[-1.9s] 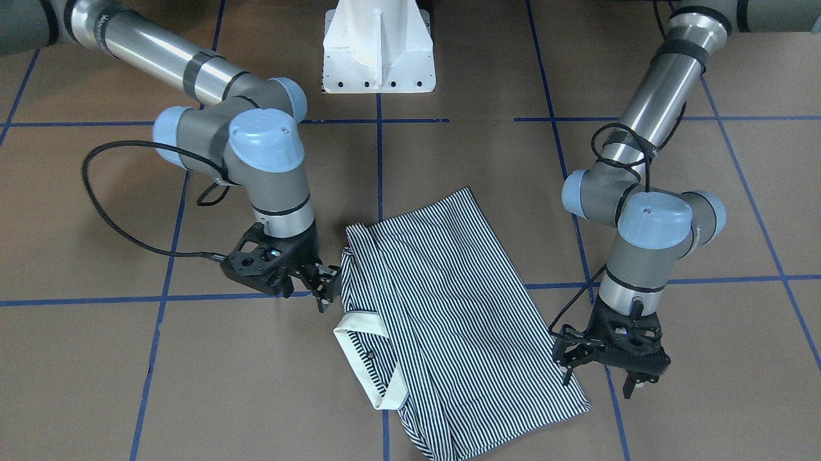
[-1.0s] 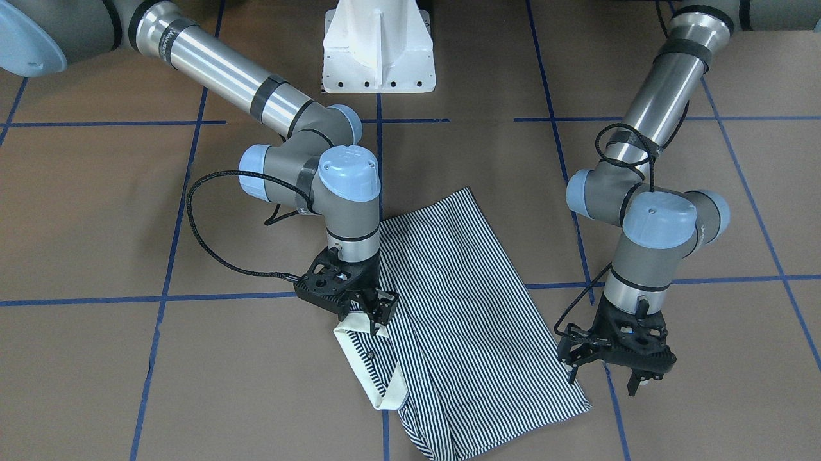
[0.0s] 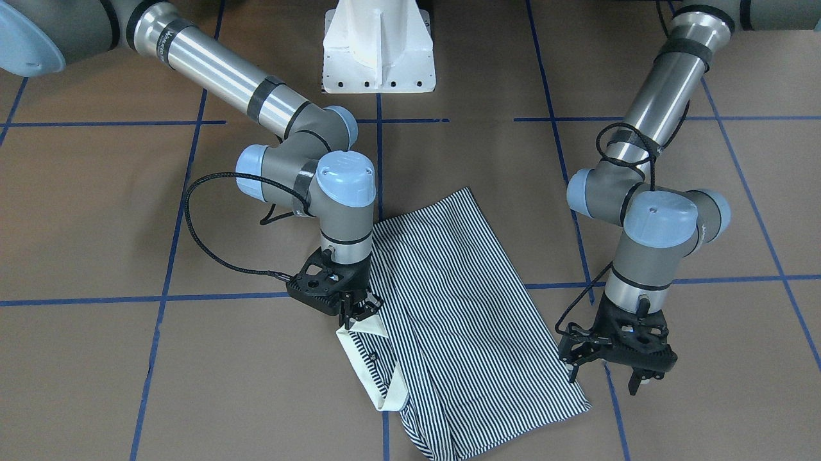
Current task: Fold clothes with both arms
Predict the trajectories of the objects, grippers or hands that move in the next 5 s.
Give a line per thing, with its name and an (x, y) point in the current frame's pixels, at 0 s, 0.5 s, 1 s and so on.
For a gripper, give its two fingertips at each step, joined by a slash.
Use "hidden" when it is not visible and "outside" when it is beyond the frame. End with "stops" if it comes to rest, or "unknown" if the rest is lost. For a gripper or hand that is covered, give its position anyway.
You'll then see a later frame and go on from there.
striped shirt with white collar: (453, 328) (429, 321) (405, 314) (385, 309) (380, 306) stops
robot's left gripper: (629, 392)/(573, 380) (627, 391)/(571, 379) (623, 389)/(568, 376) (622, 384)/(566, 372) (620, 383)/(564, 371) (619, 380)/(563, 367) (617, 378)/(562, 364) (619, 374)/(564, 361) (619, 374)/(564, 361) (615, 373)/(561, 360) (607, 369)/(554, 356)
robot's right gripper: (351, 327)/(344, 324) (341, 320)/(338, 319) (301, 282)/(298, 281) (285, 270)/(283, 269) (281, 269)/(269, 264) (290, 246)/(247, 238) (327, 199)/(282, 196) (335, 186)/(303, 190) (335, 186)/(311, 190) (324, 193)/(318, 194) (315, 195)/(315, 195)

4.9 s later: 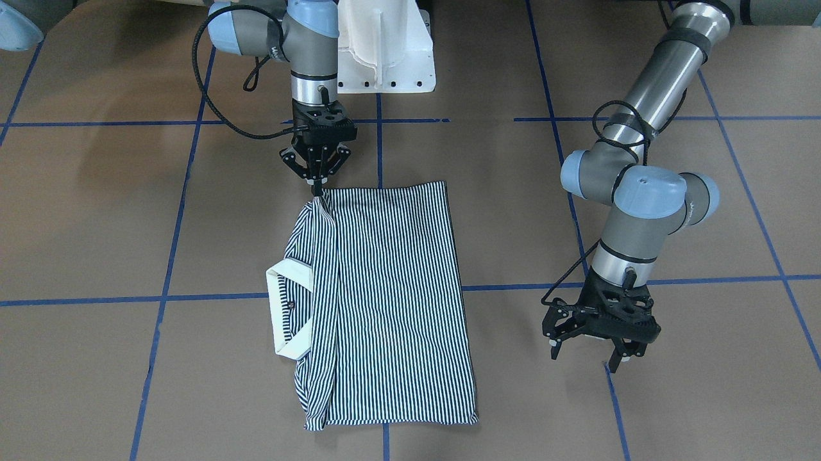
robot's left gripper: (609, 370)/(555, 357) (600, 366)/(548, 353) (599, 365)/(546, 352) (595, 363)/(543, 350) (559, 330)/(511, 315) (503, 233)/(463, 223) (453, 190)/(431, 191) (446, 186)/(427, 187) (442, 185)/(424, 186) (437, 183)/(422, 185) (430, 184)/(427, 184)
robot's right gripper: (317, 195)/(317, 195) (295, 196)/(295, 196) (289, 186)/(288, 186) (313, 174)/(274, 175) (321, 163)/(276, 169) (310, 162)/(272, 166) (304, 168)/(270, 167) stops

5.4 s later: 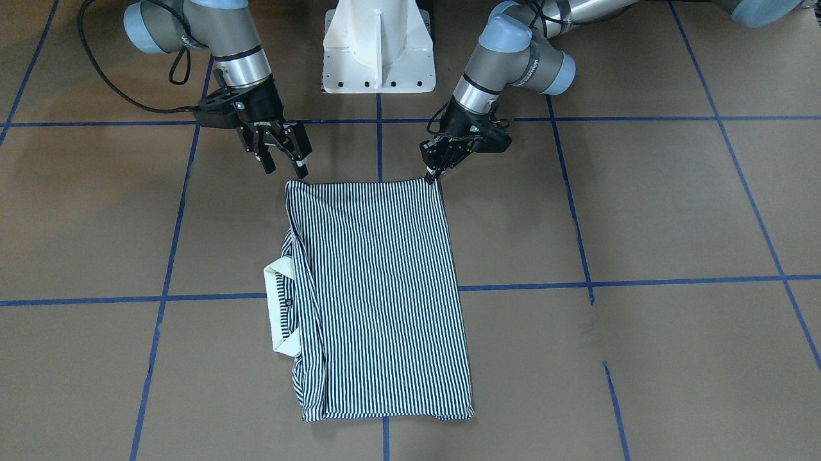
striped shirt with white collar: (373, 301) (373, 301) (373, 301) (373, 301) (373, 301) (373, 301) (373, 301) (373, 301) (380, 261) (390, 194) (391, 204)
robot's left gripper: (429, 184)/(428, 184) (428, 183)/(428, 183) (428, 183)/(427, 183) (427, 183)/(427, 183) (427, 182)/(426, 182) (427, 182)/(427, 182) (427, 182)/(426, 182) (426, 181)/(425, 181) (422, 162)/(421, 162) (433, 76)/(432, 76) (443, 114)/(442, 114)
robot's right gripper: (304, 177)/(272, 172) (313, 192)/(286, 181) (318, 200)/(292, 185) (320, 208)/(294, 192) (321, 210)/(295, 194) (323, 209)/(301, 196) (321, 208)/(304, 198) (314, 204)/(313, 204) (314, 196)/(313, 195) (305, 115)/(304, 115) (324, 145)/(323, 145)

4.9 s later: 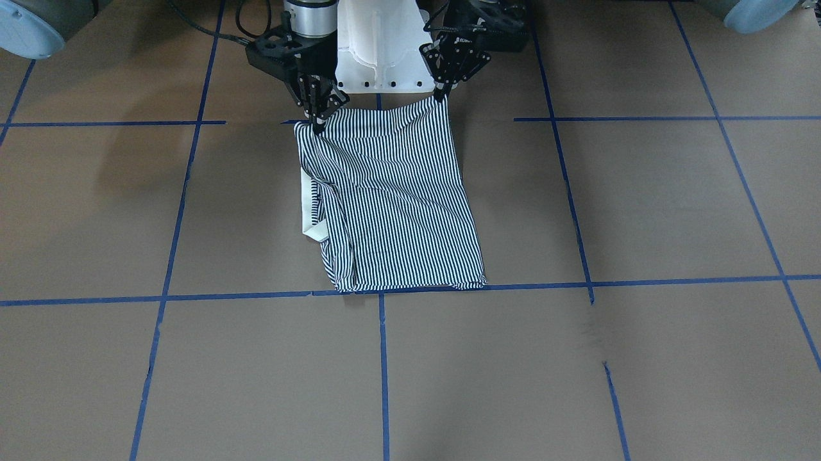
striped shirt with white collar: (390, 201) (395, 219) (400, 238) stops
robot's left gripper: (440, 104)/(439, 104) (459, 168)/(458, 168) (469, 242)/(468, 242) (481, 270)/(480, 271) (492, 276)/(475, 277) (524, 278)/(476, 274) (552, 289)/(501, 281) (627, 310)/(572, 297) (657, 320)/(599, 306) stops
robot's right gripper: (319, 134)/(318, 134) (349, 192)/(348, 192) (355, 234)/(354, 233) (343, 263)/(342, 262) (348, 273)/(337, 268) (370, 267)/(327, 251) (392, 218)/(347, 204) (413, 190)/(370, 179) (434, 189)/(397, 181) (424, 181)/(395, 177) (419, 178)/(396, 175)

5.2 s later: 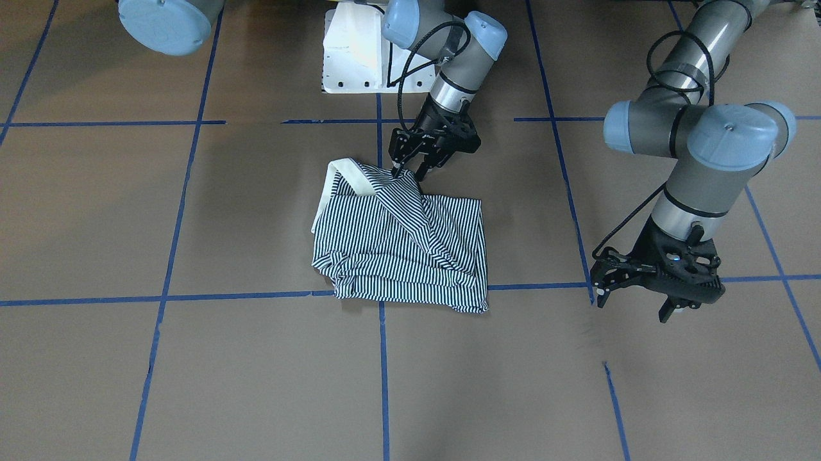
robot's left gripper: (659, 319)/(602, 305) (659, 319)/(602, 305) (658, 319)/(601, 304) (658, 318)/(601, 304) (659, 316)/(602, 304) (659, 315)/(602, 304) (657, 314)/(601, 303) (654, 297)/(599, 283) (756, 289)/(694, 269) outside/(794, 226) outside
robot's right gripper: (417, 179)/(395, 176) (411, 181)/(397, 179) (402, 186)/(401, 186) (382, 227)/(381, 227) (353, 287)/(352, 287) (348, 305)/(346, 305) (364, 310)/(329, 310) (314, 305)/(257, 308) (135, 278)/(69, 289) outside outside

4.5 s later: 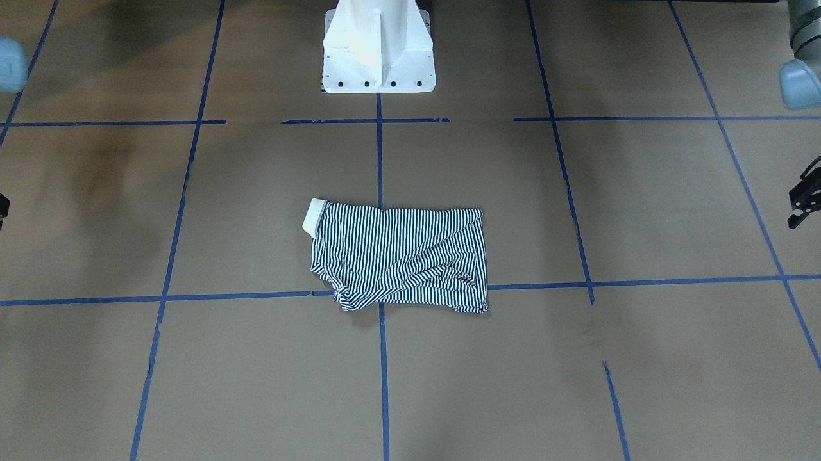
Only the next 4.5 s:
robot's left gripper: outside/(792, 228) outside outside outside outside outside stops
robot's right gripper: (2, 228)/outside outside outside outside outside stops

